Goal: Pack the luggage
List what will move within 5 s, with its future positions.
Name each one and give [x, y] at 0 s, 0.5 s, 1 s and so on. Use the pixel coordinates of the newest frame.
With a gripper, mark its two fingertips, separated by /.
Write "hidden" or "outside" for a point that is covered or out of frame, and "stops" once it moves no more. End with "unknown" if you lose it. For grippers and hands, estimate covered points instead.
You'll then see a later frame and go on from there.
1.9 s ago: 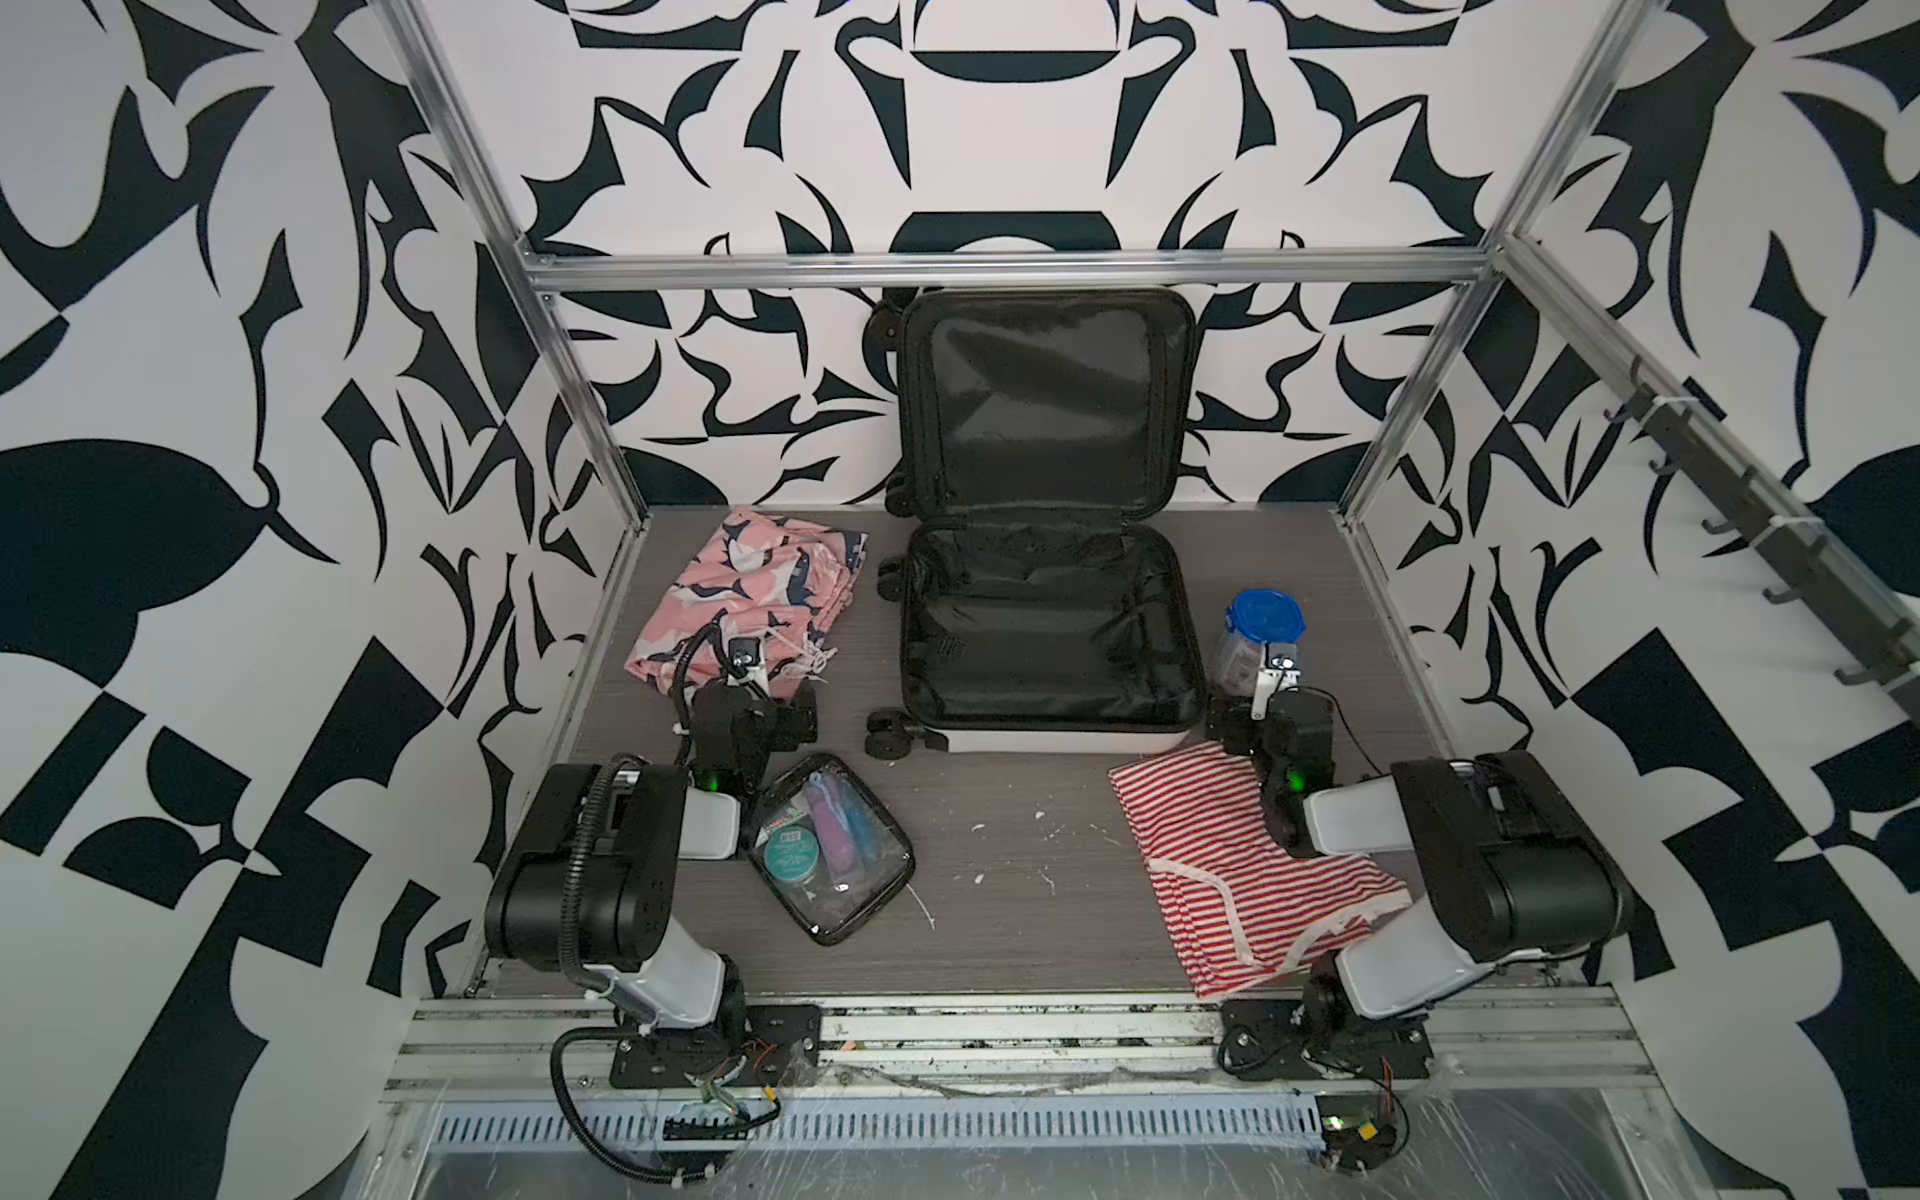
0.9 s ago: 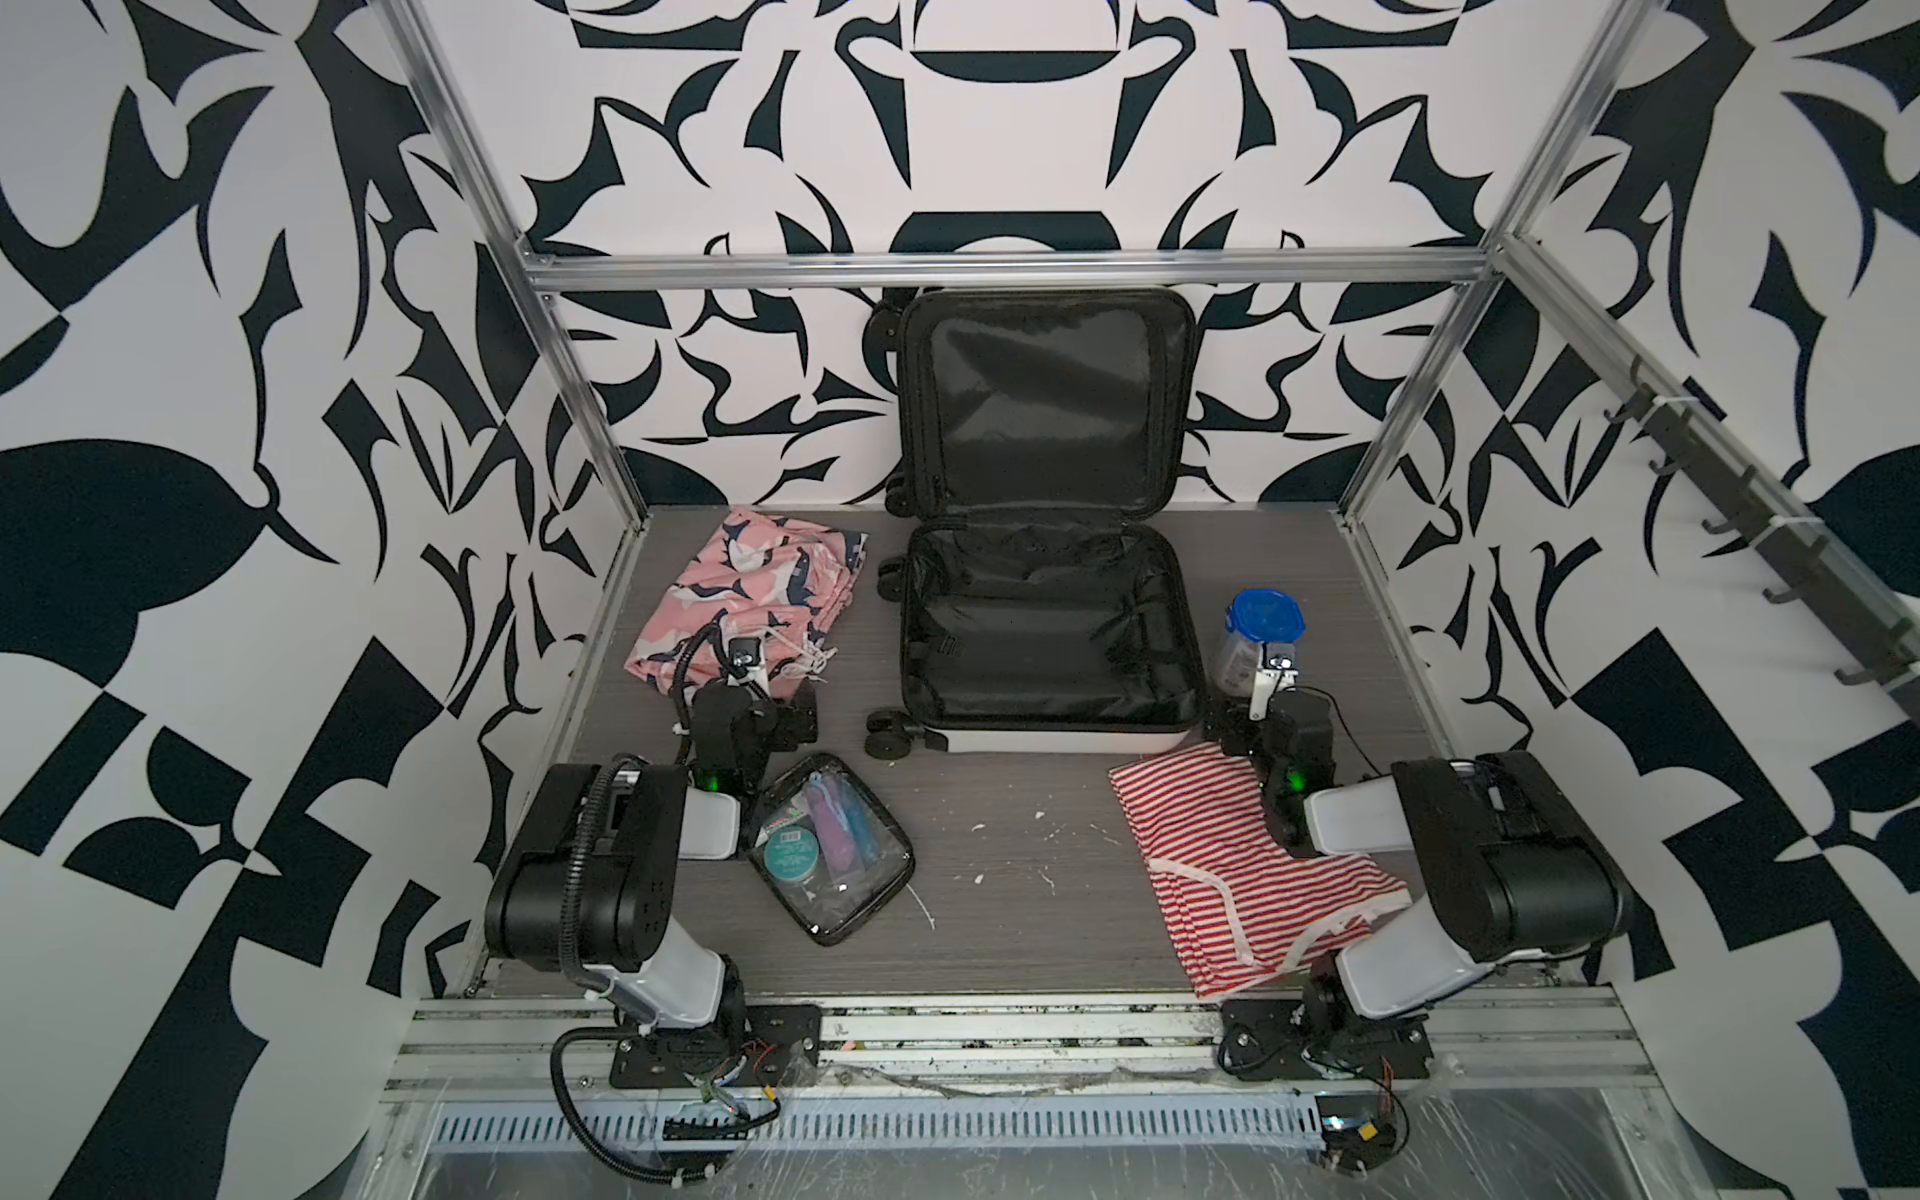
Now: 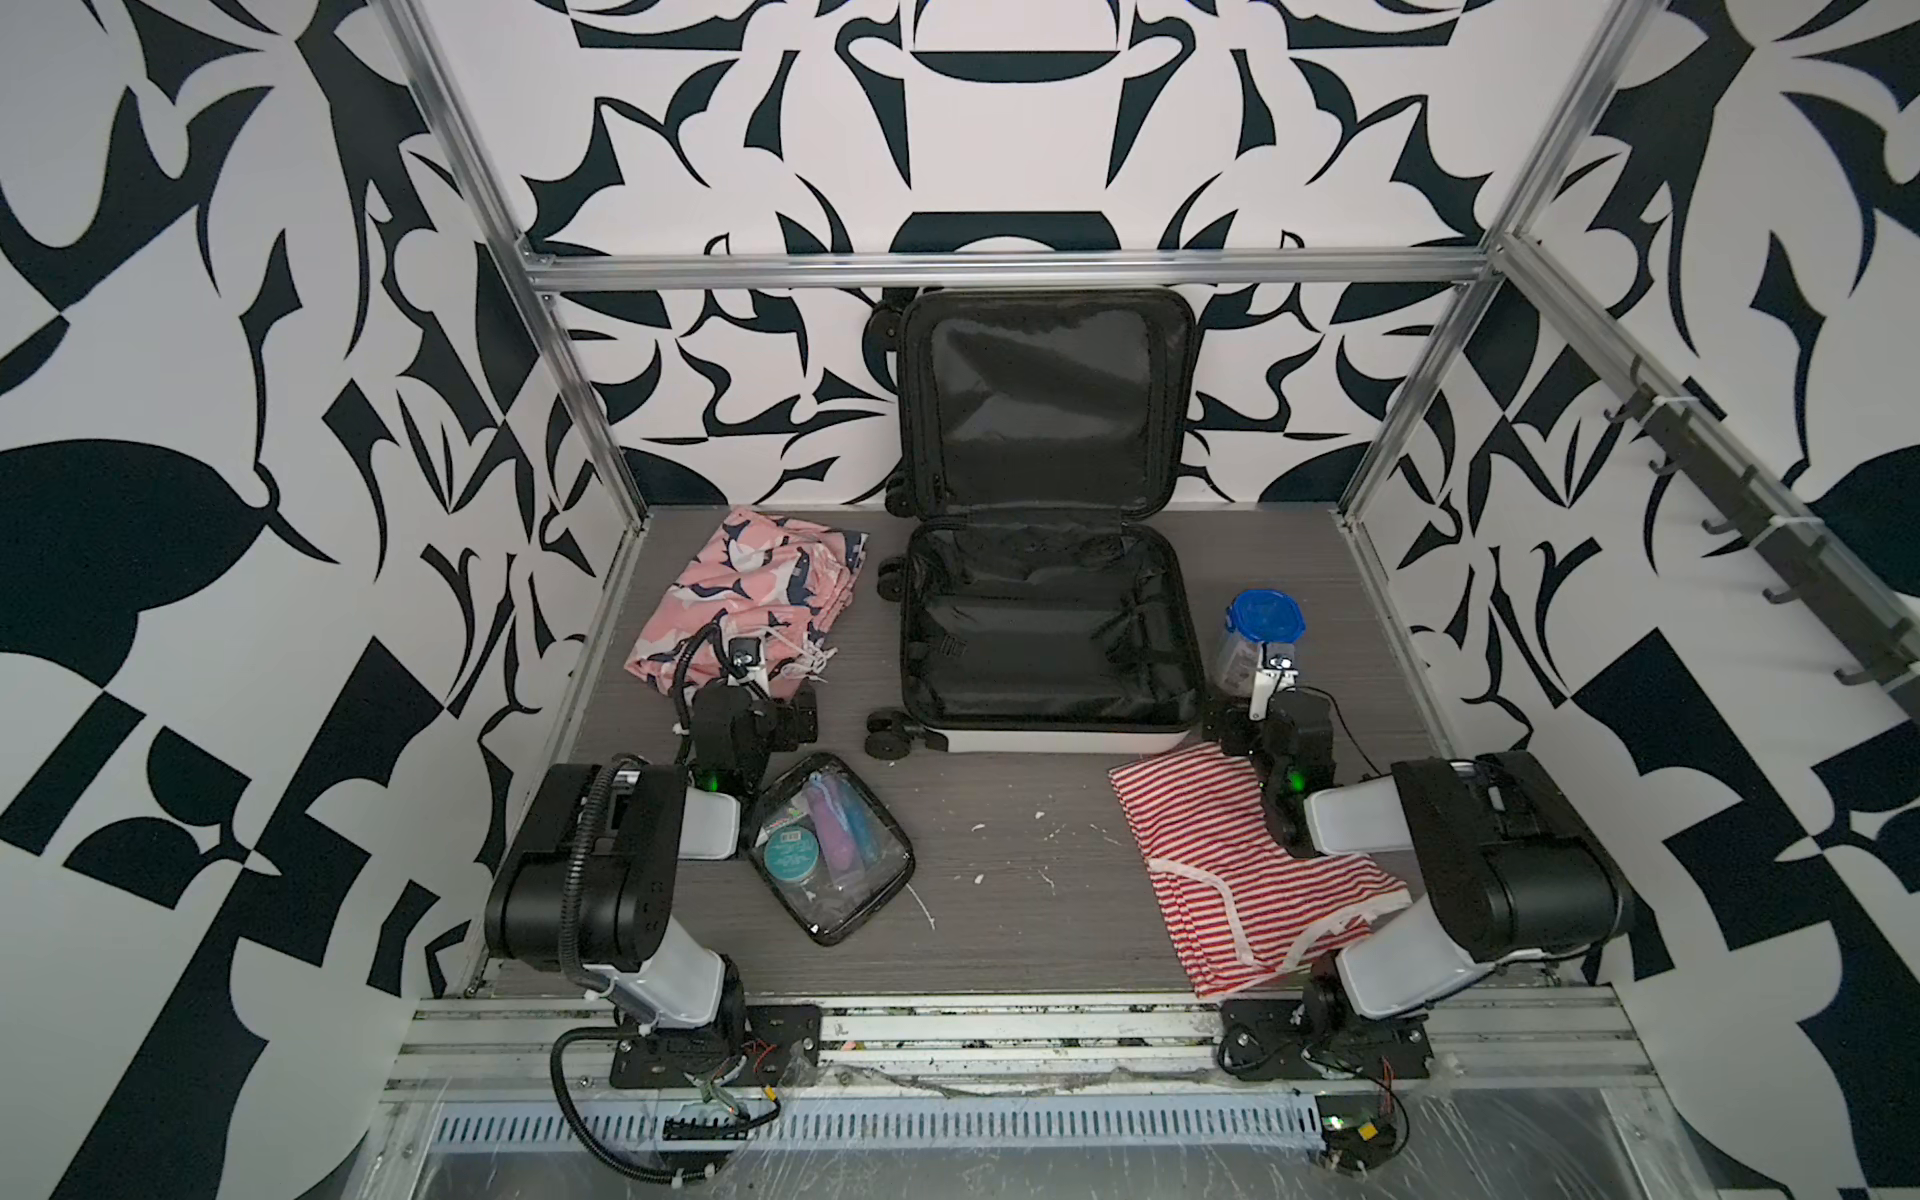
red and white striped shirt: [1245, 861] [1245, 861] [1245, 861] [1245, 861] [1245, 861] [1245, 861] [1245, 861] [1245, 861] [1243, 861] [1226, 858] [1167, 883]
robot's left gripper: [731, 682]/[802, 680] [711, 661]/[787, 655] [669, 621]/[742, 586] [873, 771]/[931, 758] [893, 773]/[946, 760] [887, 763]/[939, 749] [885, 762]/[937, 747] [887, 763]/[938, 748] [893, 766]/[943, 752] [891, 770]/[939, 755] [884, 779]/[932, 763]
robot's right gripper: [1215, 690]/[1288, 693] [1236, 665]/[1314, 672] [1269, 646]/[1343, 680] [1147, 772]/[1201, 787] [1101, 808]/[1166, 809] [1063, 794]/[1126, 792] [1041, 808]/[1102, 800] [1096, 814]/[1150, 810] [1121, 845]/[1177, 843] [1122, 834]/[1134, 834] [1072, 862]/[1073, 861]

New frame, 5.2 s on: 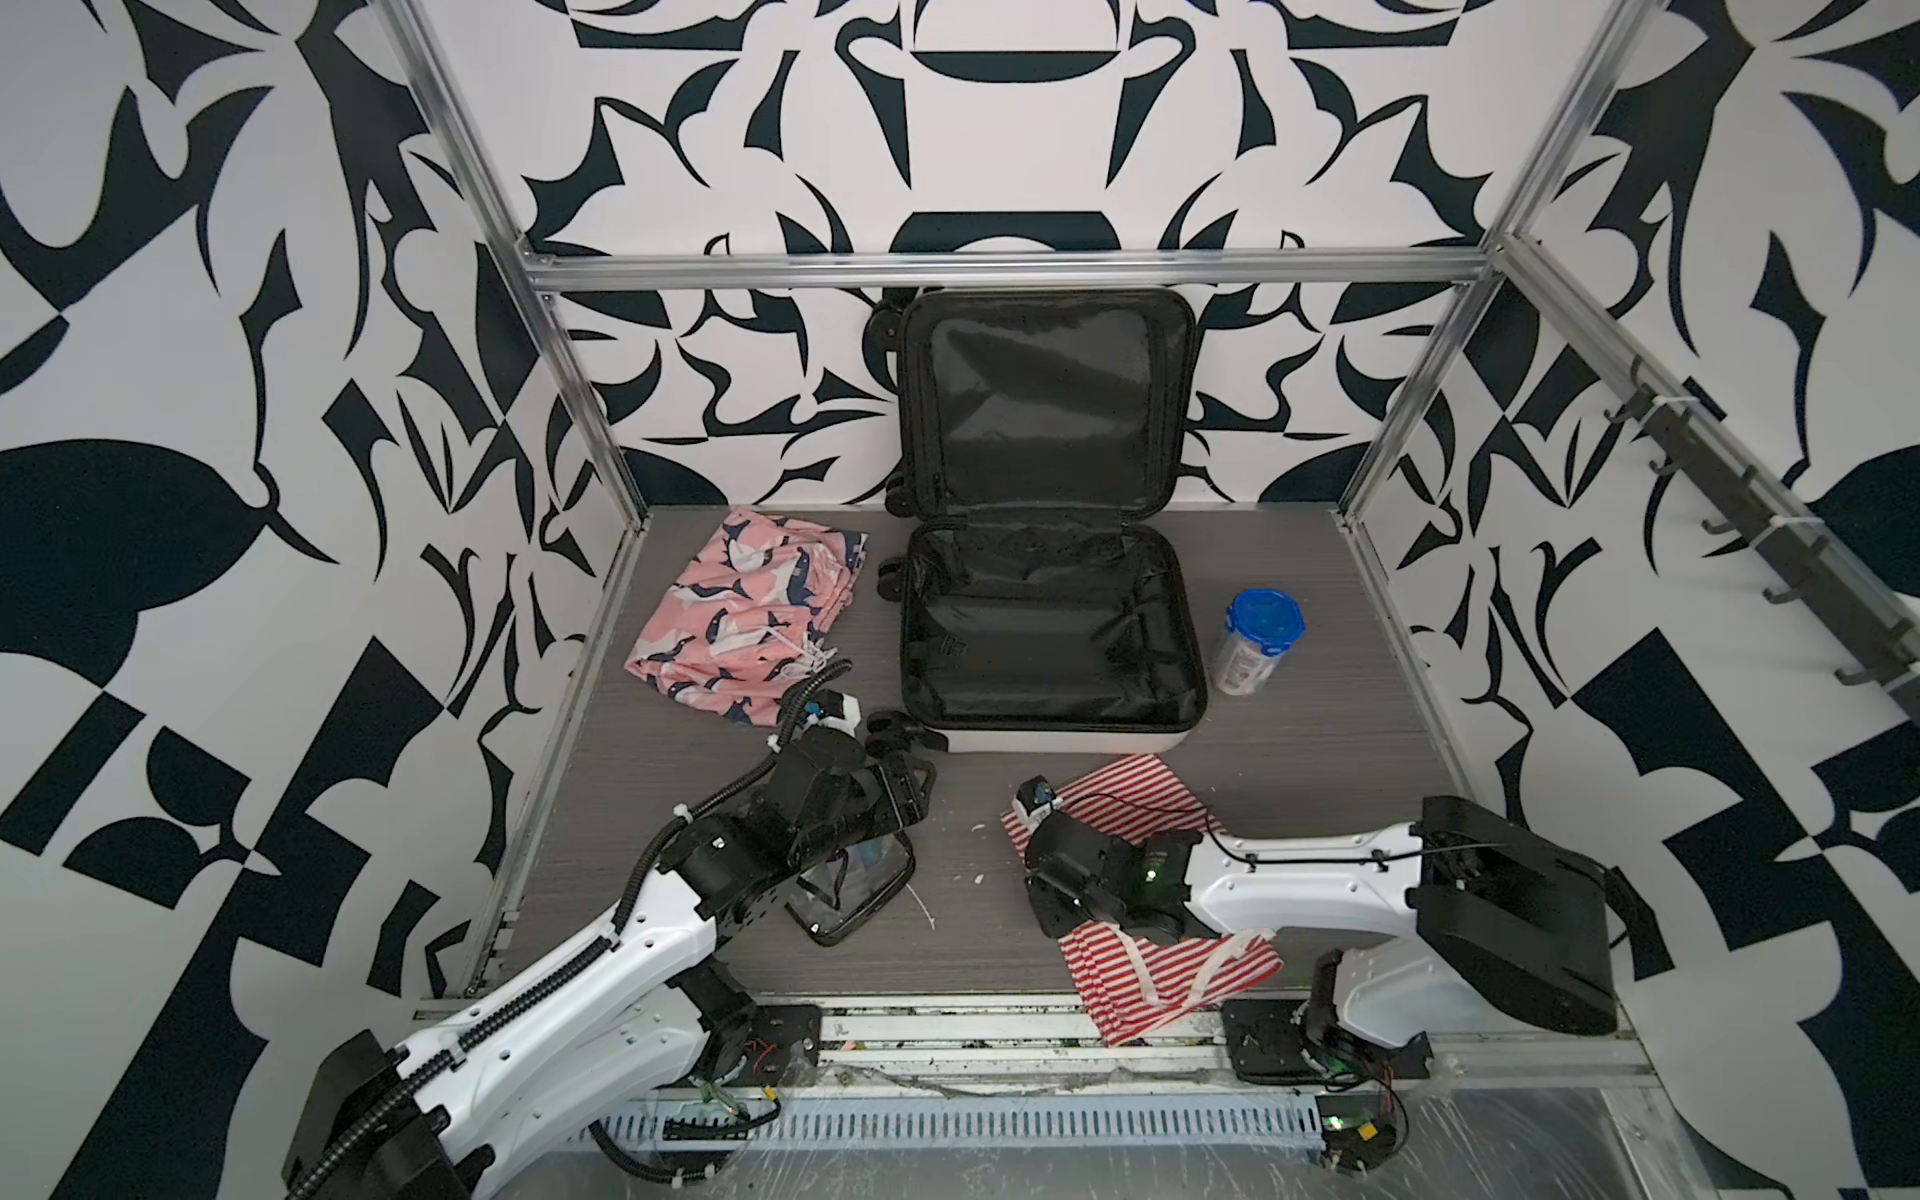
red and white striped shirt: [1143, 894] [1143, 894] [1143, 894] [1143, 894] [1117, 896] [1074, 899] [1065, 900] [1065, 900] [1067, 898] [1071, 851] [1070, 714]
robot's left gripper: [883, 786]/[933, 770] [939, 831]/[993, 833] [977, 821]/[1034, 839] [1010, 826]/[1041, 840] [993, 862]/[994, 862] [929, 871]/[979, 881] [950, 830]/[1000, 849] [965, 838]/[1008, 855] [992, 852]/[997, 854] [1001, 835]/[1003, 836] [1019, 680]/[1023, 681]
robot's right gripper: [1040, 884]/[1041, 884] [1037, 865]/[1087, 843] [1167, 864]/[1230, 871] [1188, 887]/[1252, 901] [1143, 871]/[1199, 879] [1110, 822]/[1166, 831] [1162, 887]/[1219, 907] [1145, 896]/[1195, 921] [1152, 895]/[1155, 897] [1140, 847]/[1142, 848] [1119, 661]/[1122, 662]

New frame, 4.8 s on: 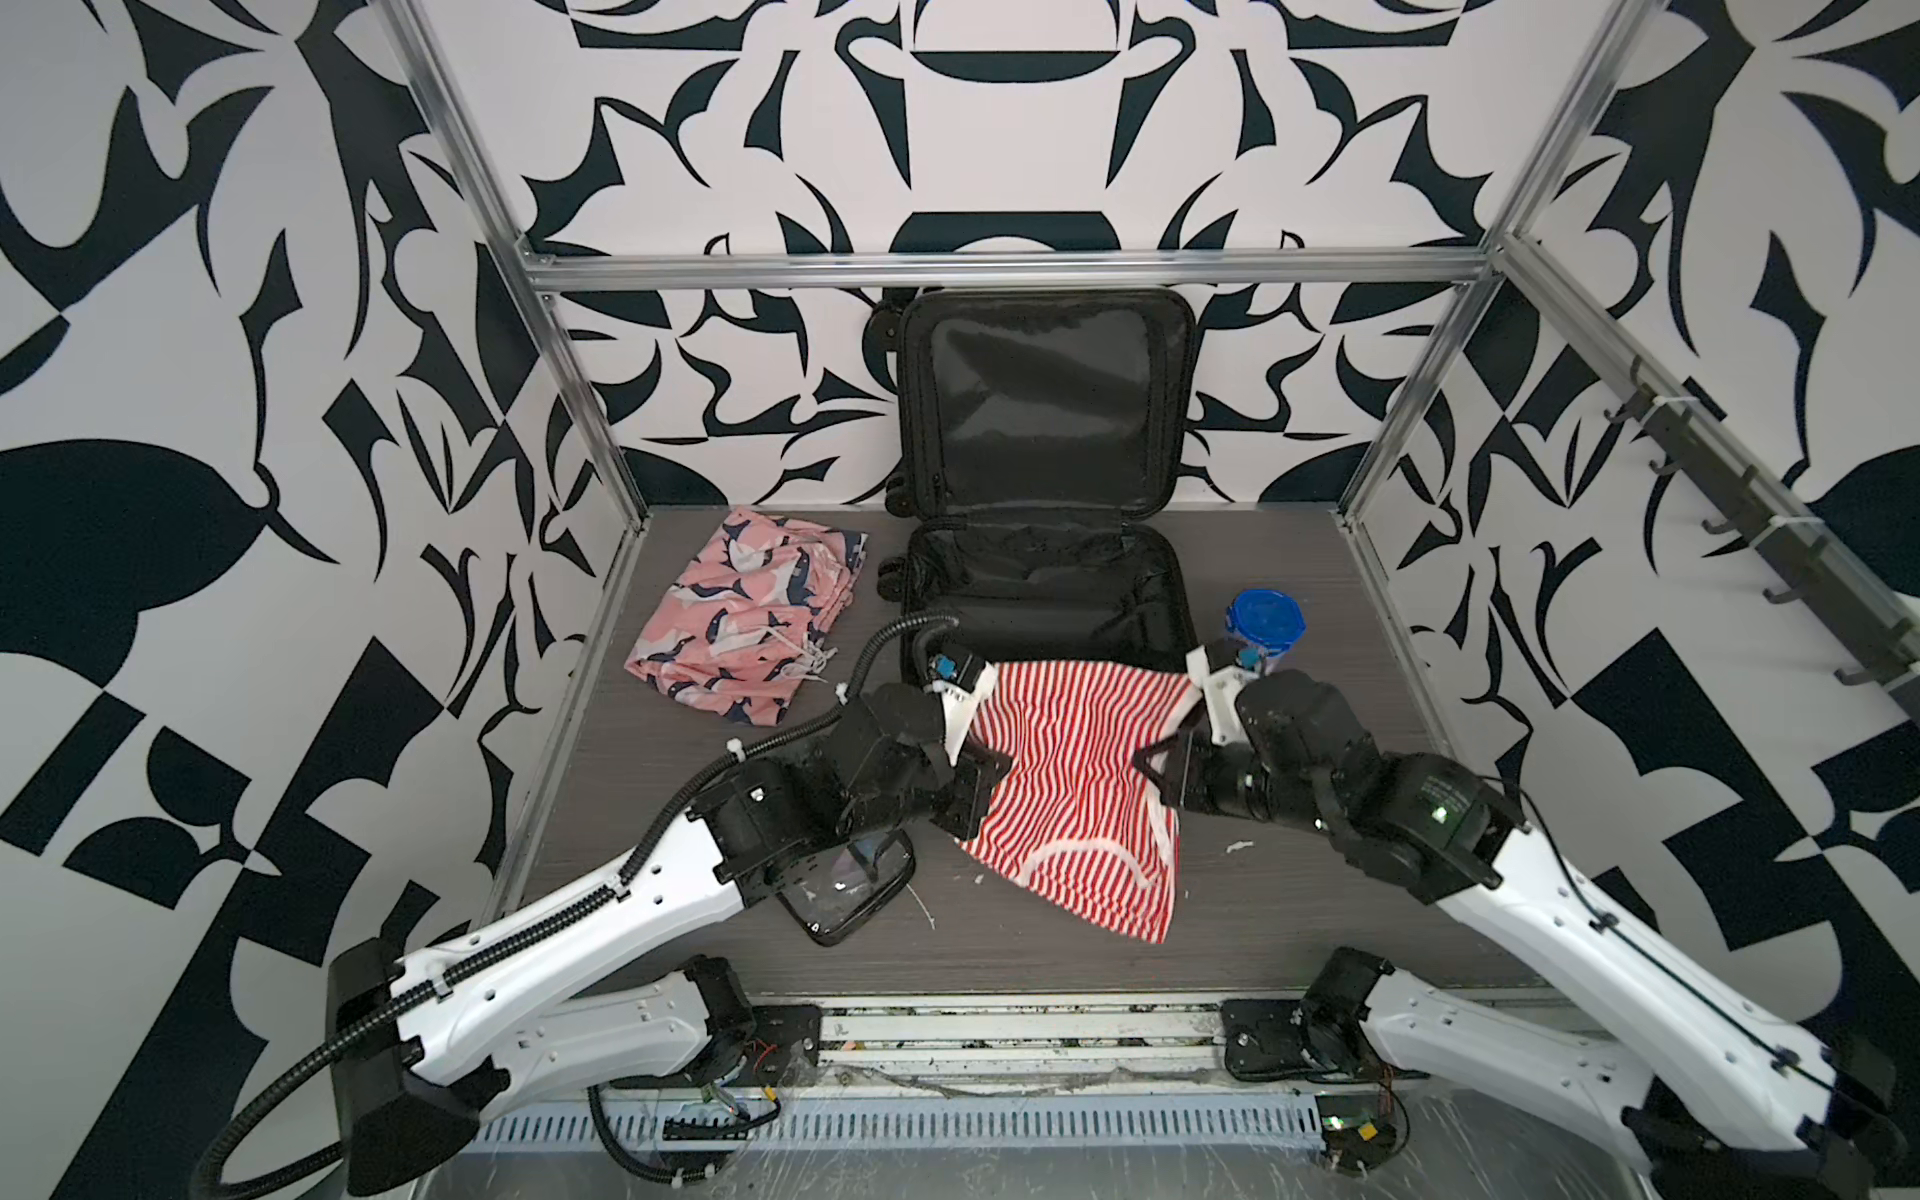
red and white striped shirt: [1071, 786] [1068, 606] [1036, 625] [1015, 642] stops
robot's left gripper: [1005, 759]/[1008, 761] [1004, 596]/[1007, 596] [975, 619]/[978, 619] [940, 631]/[976, 635] [912, 606]/[953, 610] [714, 655]/[748, 624] [697, 709]/[721, 661] [702, 701]/[720, 649] [706, 658]/[713, 633] [702, 650]/[703, 649] [663, 617]/[663, 616]
robot's right gripper: [1135, 757]/[1138, 757] [1112, 568]/[1115, 569] [1056, 579]/[1058, 579] [1041, 591]/[1066, 600] [1072, 551]/[1098, 559] [1008, 616]/[1043, 618] [1037, 641]/[1078, 642] [1047, 660]/[1089, 662] [1052, 662]/[1093, 665] [1008, 677]/[1050, 676] [850, 691]/[894, 681]

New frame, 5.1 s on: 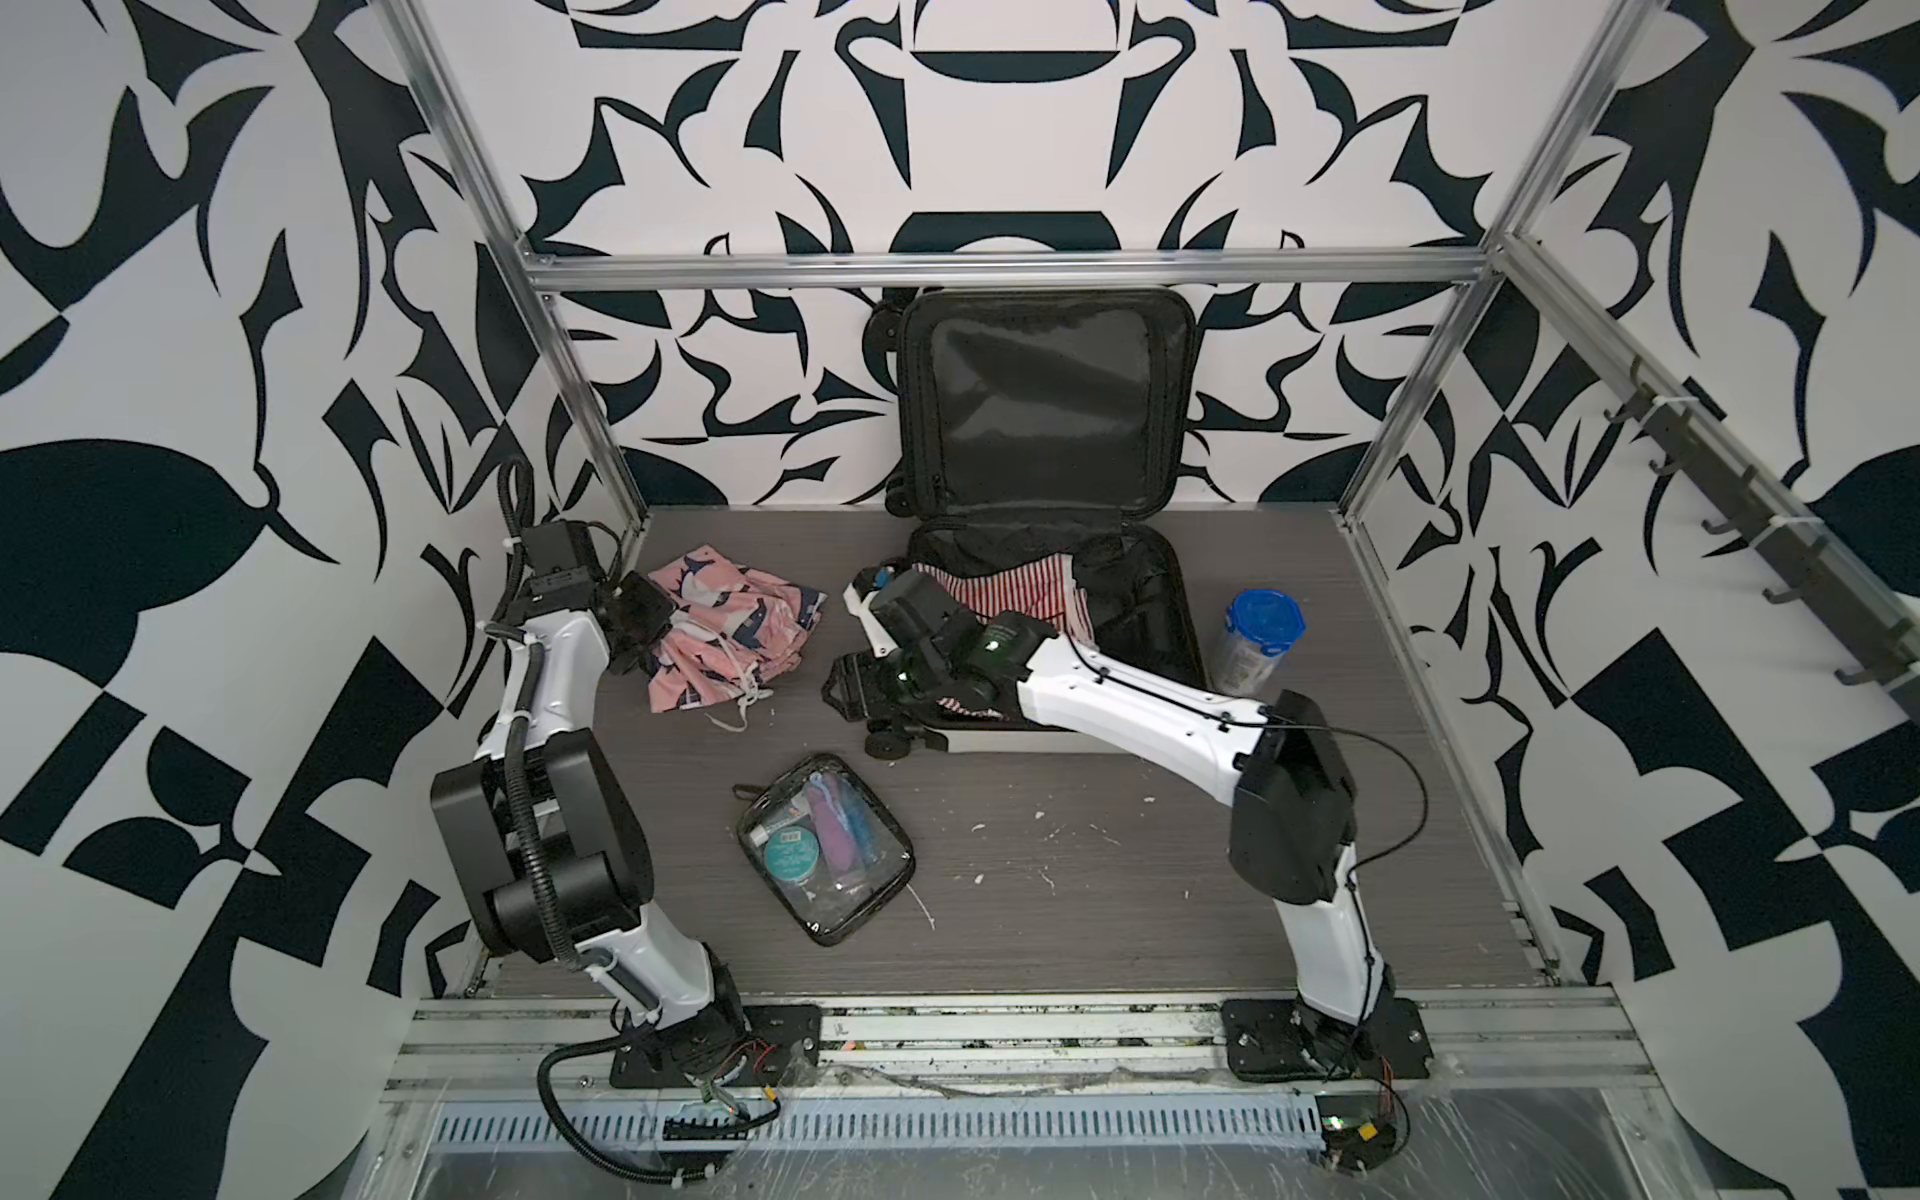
pink patterned shorts: [726, 627] [738, 642] [736, 640] [735, 628] [756, 606] [790, 582] [824, 557] [862, 580] [995, 698] [1152, 772] [1244, 790]
robot's left gripper: [661, 620]/[662, 620] [682, 637]/[682, 637] [679, 646]/[680, 646] [669, 624]/[669, 624] [711, 594]/[712, 594] [708, 535]/[708, 535] [779, 467]/[780, 467] [839, 474]/[840, 474] [1015, 611]/[1016, 611] [1201, 703]/[1202, 703] [1319, 742]/[1320, 742]
robot's right gripper: [825, 693]/[868, 683] [788, 685]/[831, 678] [799, 678]/[842, 671] [805, 684]/[848, 674] [825, 669]/[870, 658] [869, 656]/[914, 646] [959, 639]/[1005, 633] [1086, 647]/[1130, 647] [1158, 692]/[1206, 695] [1275, 718]/[1334, 728] [1297, 721]/[1362, 732]

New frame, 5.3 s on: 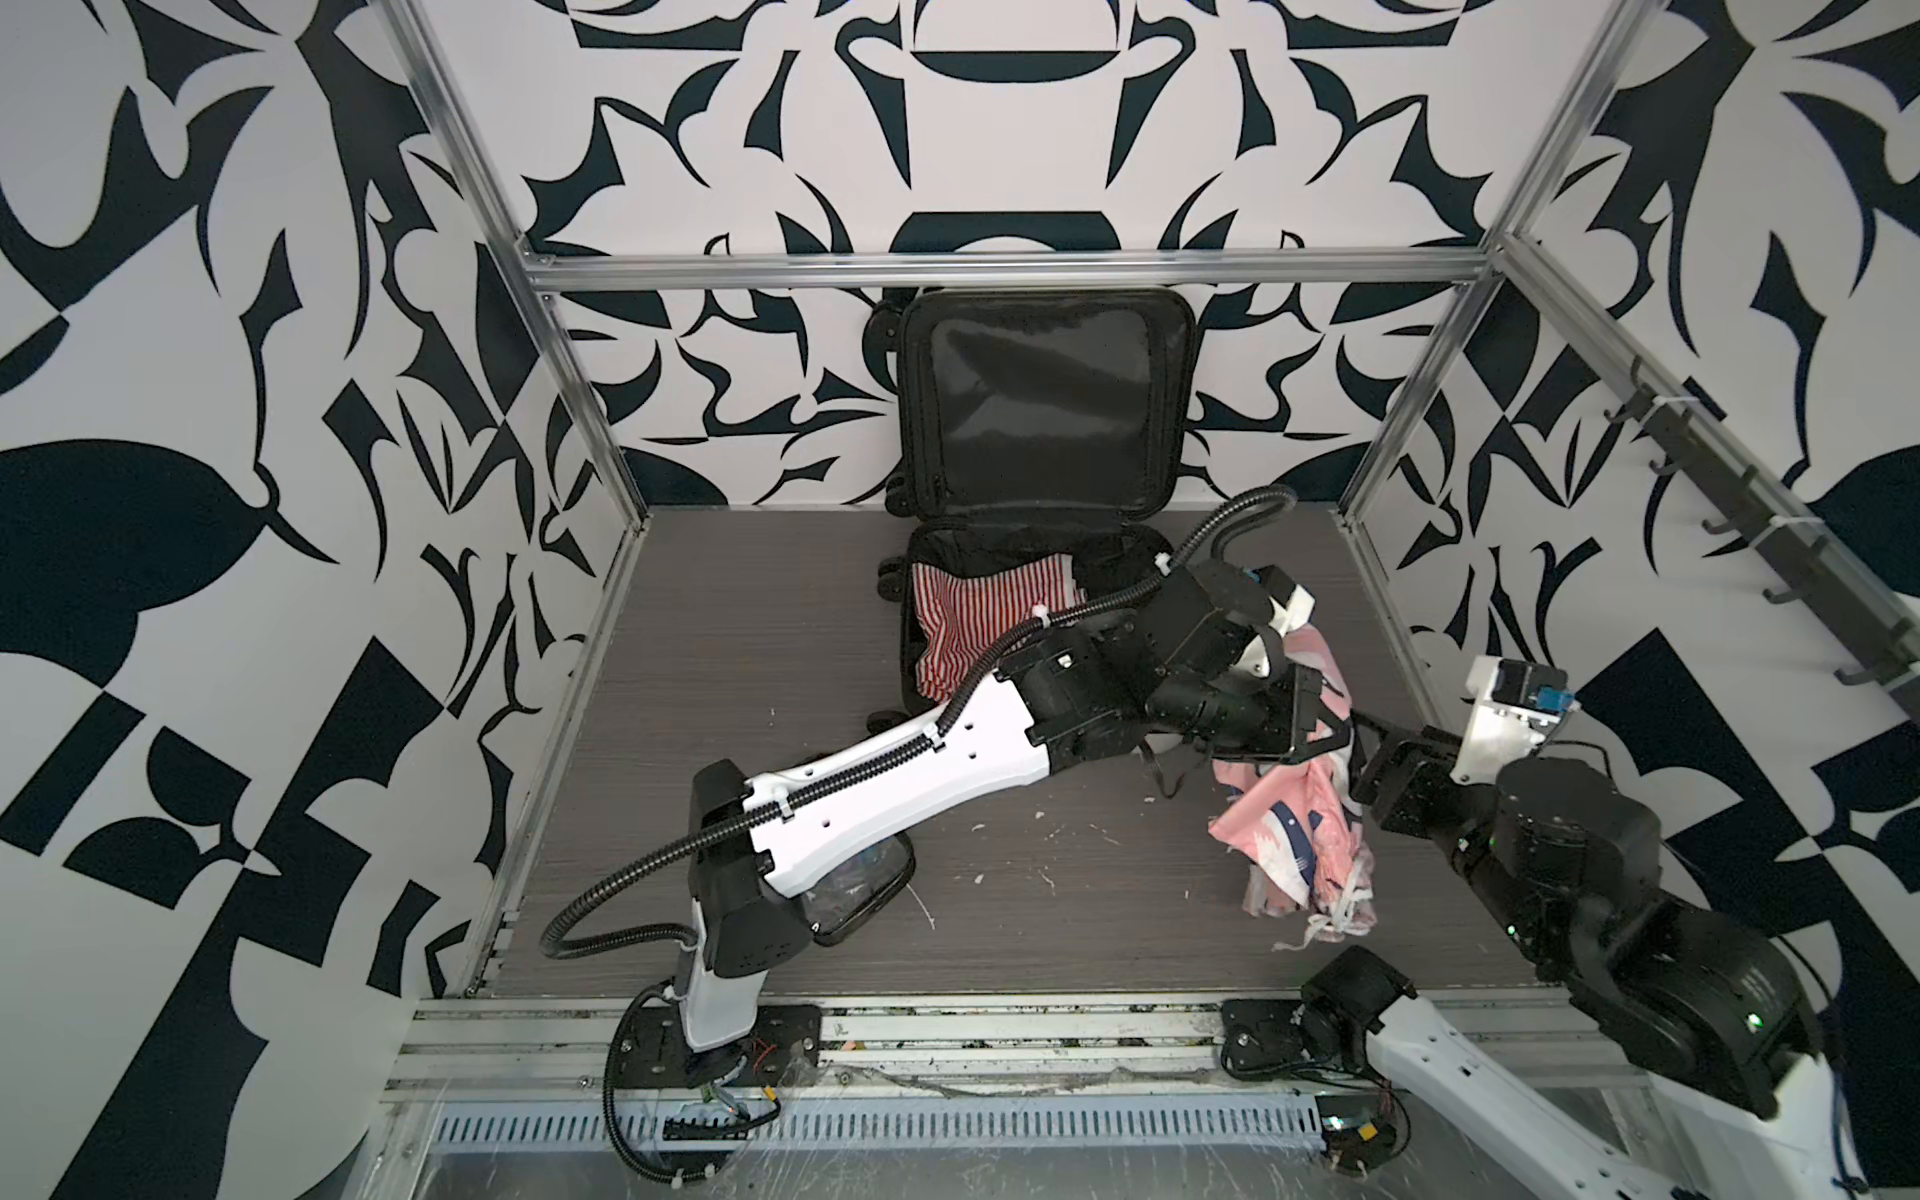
pink patterned shorts: [1299, 801] [1198, 846] [1092, 864] [1055, 865] [1053, 864] [1050, 867] [1053, 834] [1053, 717] [1053, 600] [1051, 523] [1040, 602]
robot's left gripper: [1344, 738]/[1345, 738] [1144, 823]/[1145, 823] [1002, 838]/[1003, 838] [955, 843]/[955, 843] [960, 844]/[961, 844] [959, 846]/[959, 846] [983, 794]/[984, 794] [993, 666]/[994, 666] [987, 512]/[987, 512] [986, 466]/[987, 465] [970, 574]/[971, 574]
robot's right gripper: [1339, 709]/[1405, 725] [1294, 714]/[1357, 725] [1172, 774]/[1226, 783] [1148, 840]/[1200, 852] [1126, 838]/[1165, 853] [1125, 857]/[1126, 858] [1112, 805]/[1112, 805] [1114, 686]/[1114, 686] [1123, 536]/[1124, 536] [1112, 482]/[1112, 483] [1102, 560]/[1103, 560]

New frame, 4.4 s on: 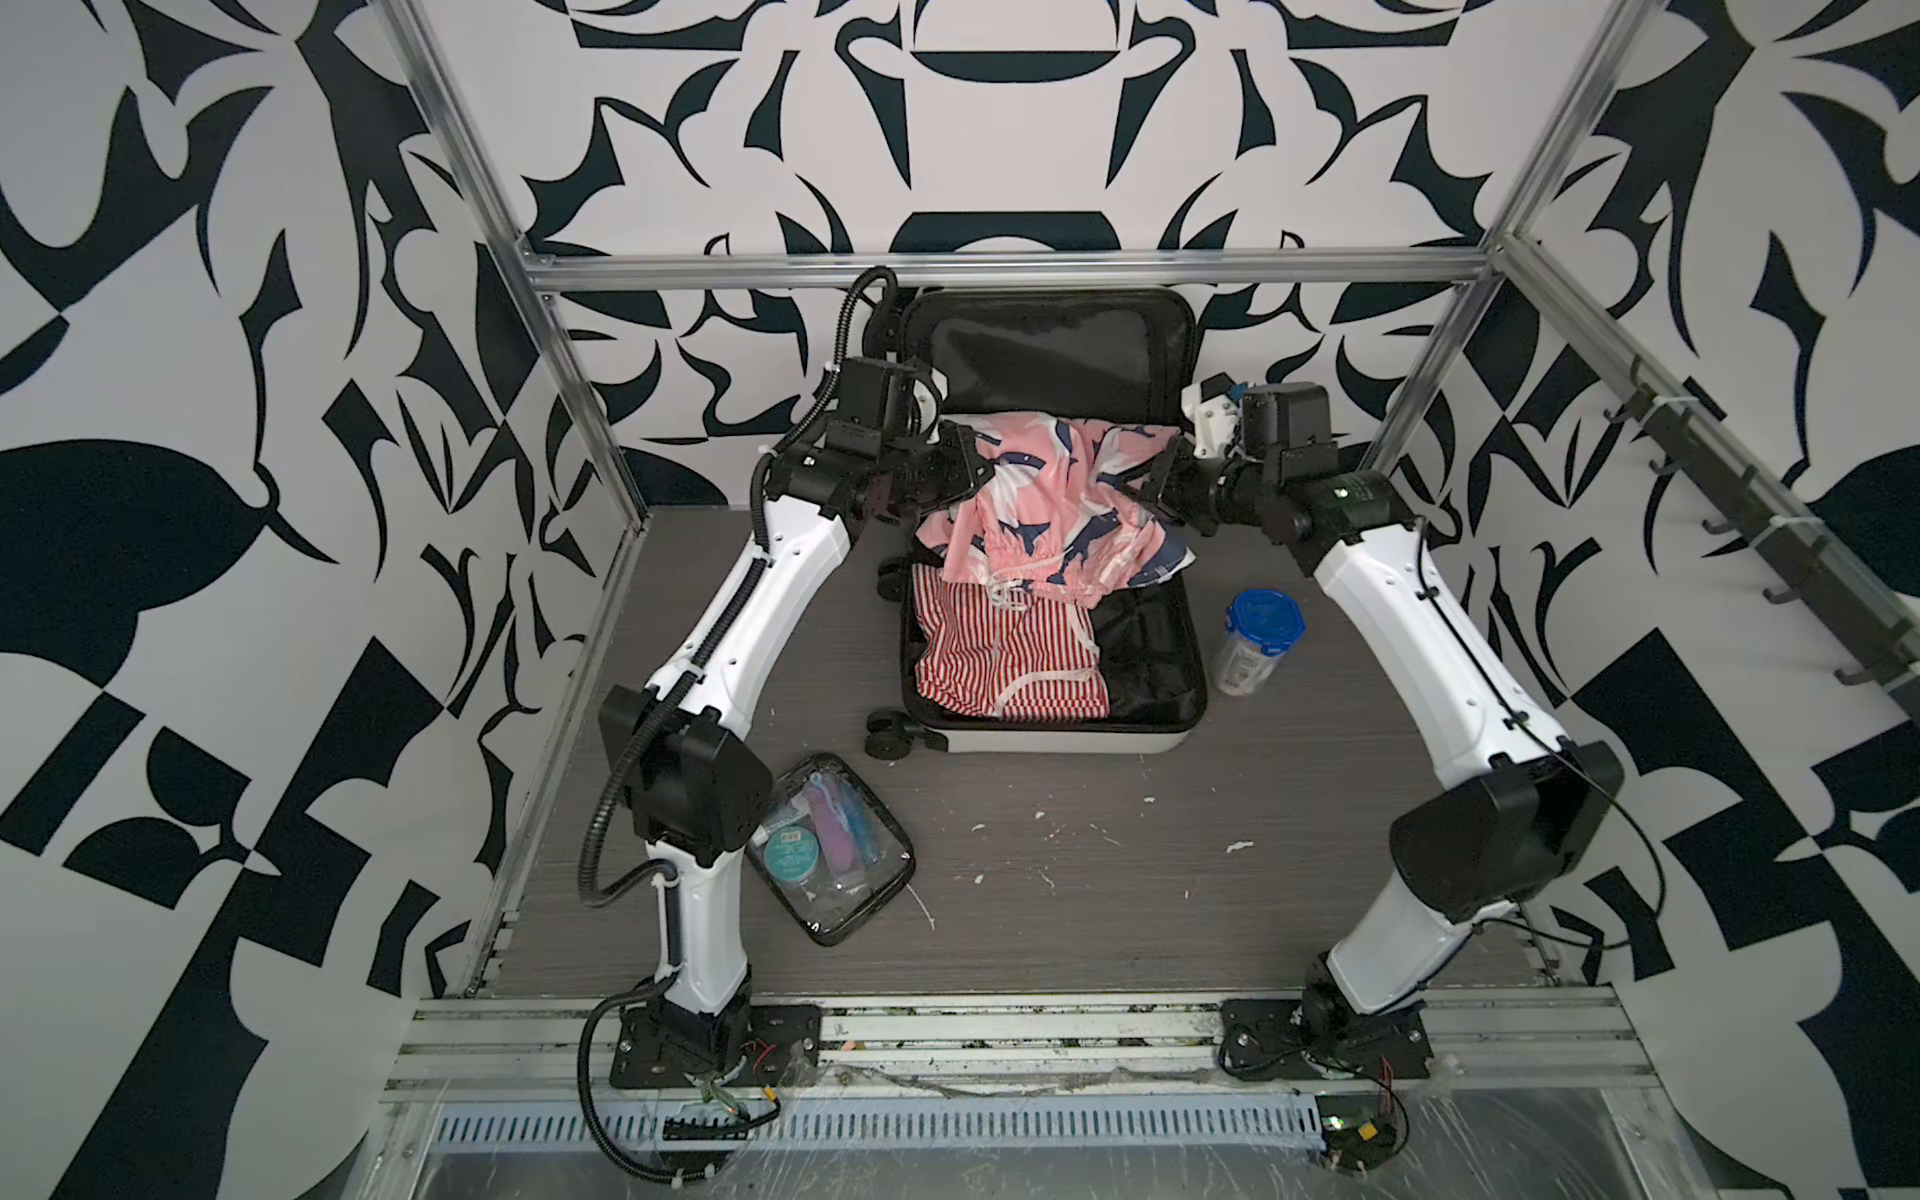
pink patterned shorts: [1053, 507] [1042, 586] [1035, 627] stops
robot's left gripper: [988, 469]/[989, 468] [975, 548]/[975, 547] [958, 600]/[958, 600] [949, 616]/[949, 616] [945, 617]/[966, 611] [916, 592]/[946, 584] [983, 564]/[1004, 562] [983, 611]/[994, 610] [977, 617]/[998, 614] [923, 565]/[968, 558] [787, 641]/[848, 608]
robot's right gripper: [1117, 481]/[1117, 481] [1103, 538]/[1104, 538] [1095, 608]/[1095, 609] [1109, 621]/[1109, 621] [1111, 620]/[1127, 629] [1127, 583]/[1154, 595] [1110, 586]/[1133, 596] [1093, 659]/[1113, 666] [1091, 650]/[1118, 659] [1068, 622]/[1097, 625] [929, 770]/[960, 754]

